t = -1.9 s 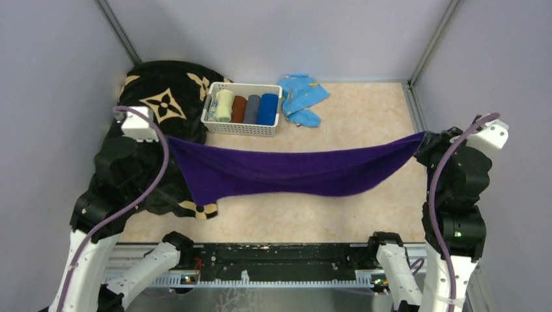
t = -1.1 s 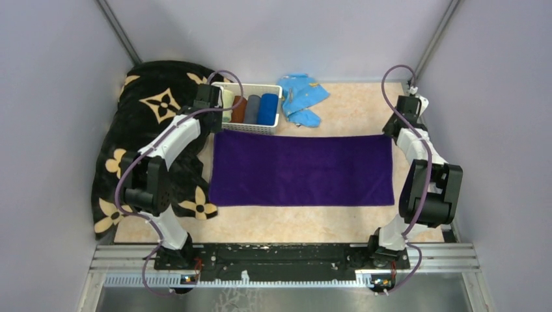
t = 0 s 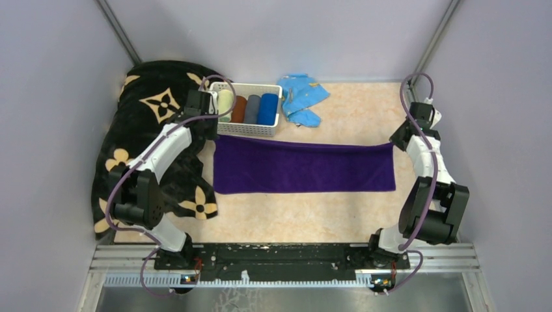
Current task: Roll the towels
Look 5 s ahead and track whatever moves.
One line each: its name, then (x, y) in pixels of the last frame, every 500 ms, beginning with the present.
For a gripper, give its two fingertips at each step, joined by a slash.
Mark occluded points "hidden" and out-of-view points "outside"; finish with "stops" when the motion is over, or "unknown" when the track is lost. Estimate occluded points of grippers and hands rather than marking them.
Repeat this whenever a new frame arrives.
purple towel: (303, 166) (304, 171) (306, 174) (307, 175) (307, 177) stops
robot's left gripper: (212, 135)/(212, 135) (210, 155)/(210, 155) (214, 178)/(214, 178) (214, 176)/(214, 176) (214, 190)/(214, 190) (214, 194)/(214, 194) (211, 190)/(211, 190) (212, 201)/(214, 200) (203, 181)/(216, 173) (209, 176)/(221, 169) (214, 177)/(221, 173)
robot's right gripper: (397, 143)/(397, 144) (402, 174)/(402, 175) (403, 187)/(403, 187) (404, 183)/(404, 183) (408, 187)/(408, 188) (404, 195)/(404, 195) (410, 191)/(410, 192) (405, 197)/(407, 200) (407, 177)/(417, 193) (383, 154)/(396, 166) (377, 156)/(389, 168)

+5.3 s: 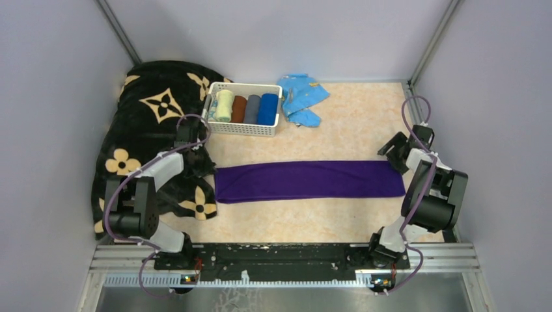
purple towel: (309, 180) (311, 175) (312, 171) (311, 170) (310, 170) (311, 170) (311, 171) (311, 171) (313, 171) (320, 171) (328, 171)
robot's left gripper: (215, 171)/(215, 171) (215, 162)/(215, 162) (210, 155)/(216, 153) (229, 162)/(237, 160) (223, 174)/(229, 172) (215, 175)/(226, 171) (212, 162)/(226, 162) (209, 163)/(225, 163) stops
robot's right gripper: (380, 154)/(392, 167) (384, 150)/(395, 163) (378, 146)/(391, 158) (351, 155)/(365, 164) (358, 167)/(372, 178) (365, 163)/(381, 173) (393, 161)/(409, 170) (393, 170)/(405, 172) (396, 171)/(407, 174) (403, 173)/(406, 173) (419, 169)/(419, 170)

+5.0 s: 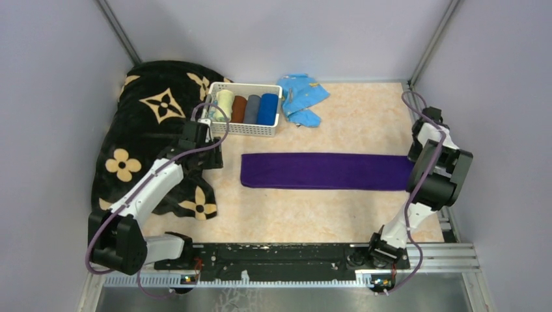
purple towel: (329, 172) (312, 171) (295, 169) (291, 170) (288, 170) (286, 171) (286, 171) (286, 171) (286, 172) (284, 175) (282, 178)
robot's left gripper: (206, 163)/(221, 162) (215, 166)/(229, 164) (228, 171)/(239, 167) (238, 176)/(243, 173) (242, 176)/(244, 175) (239, 177)/(244, 175) (230, 177)/(240, 172) (259, 152)/(272, 151) (269, 156)/(281, 156) (256, 172)/(269, 172) (251, 170)/(266, 169)
robot's right gripper: (418, 168)/(419, 168) (362, 150)/(362, 150) (292, 148)/(293, 148) (267, 154)/(267, 155) (255, 163)/(256, 163) (237, 162)/(250, 163) (278, 153)/(293, 154) (300, 163)/(318, 164) (306, 167)/(322, 170) (306, 168)/(322, 171) (290, 169)/(303, 166)

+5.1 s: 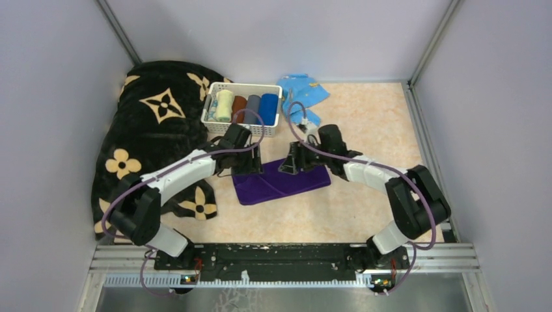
purple towel: (281, 179) (281, 179) (280, 180) (278, 181) (277, 182) (277, 183) (277, 184) (280, 187) (284, 191) stops
robot's left gripper: (247, 172)/(261, 170) (237, 176)/(247, 173) (237, 178)/(245, 175) (238, 178)/(245, 175) (230, 179)/(239, 176) (225, 177)/(235, 173) (226, 184)/(235, 181) (239, 167)/(242, 166) (228, 159)/(239, 156) (234, 183)/(243, 180) (242, 171)/(243, 170)
robot's right gripper: (279, 169)/(291, 164) (255, 180)/(264, 173) (246, 193)/(252, 186) (245, 219)/(248, 207) (254, 216)/(256, 202) (263, 196)/(269, 185) (291, 159)/(302, 156) (306, 168)/(317, 170) (307, 196)/(320, 196) (297, 183)/(309, 180) (299, 203)/(309, 200)

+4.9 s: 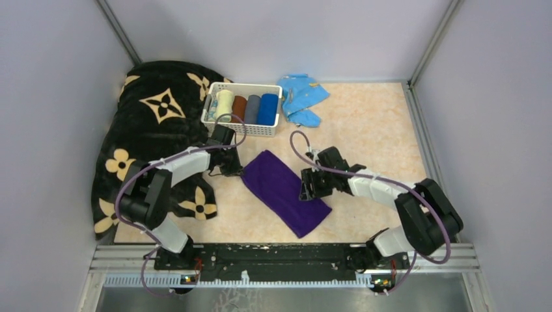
purple towel: (285, 193) (280, 197) (278, 193) (278, 192) (278, 193) (278, 192) (278, 191) (278, 190) (278, 190) (279, 189) (284, 180)
robot's left gripper: (241, 173)/(243, 173) (249, 155)/(253, 154) (243, 155)/(252, 153) (248, 156)/(255, 153) (250, 157)/(256, 155) (253, 157)/(253, 157) (252, 154)/(253, 154) (255, 152)/(255, 152) (251, 152)/(258, 150) (252, 155)/(261, 154) (268, 162)/(276, 161)
robot's right gripper: (300, 198)/(310, 196) (293, 204)/(305, 200) (284, 153)/(291, 152) (279, 149)/(284, 149) (280, 146)/(285, 146) (280, 148)/(282, 148) (281, 142)/(282, 142) (285, 141)/(286, 141) (289, 146)/(292, 146) (282, 143)/(287, 143) (290, 148)/(295, 149)

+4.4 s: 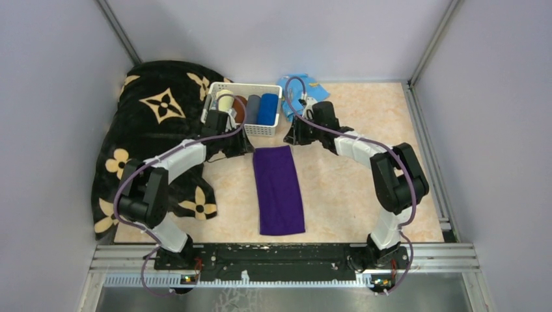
purple towel: (279, 190) (283, 182) (286, 174) (285, 174) stops
robot's left gripper: (245, 153)/(255, 150) (266, 167)/(273, 166) (267, 150)/(278, 151) (268, 192)/(277, 192) (257, 197)/(265, 196) (245, 195)/(257, 192) (243, 207)/(254, 201) (248, 208)/(259, 200) (250, 210)/(258, 202) (249, 201)/(251, 200) (236, 198)/(248, 190)
robot's right gripper: (285, 139)/(290, 139) (284, 152)/(289, 153) (306, 142)/(313, 145) (289, 171)/(295, 171) (292, 193)/(299, 192) (275, 213)/(282, 202) (281, 219)/(285, 212) (280, 217)/(280, 216) stops

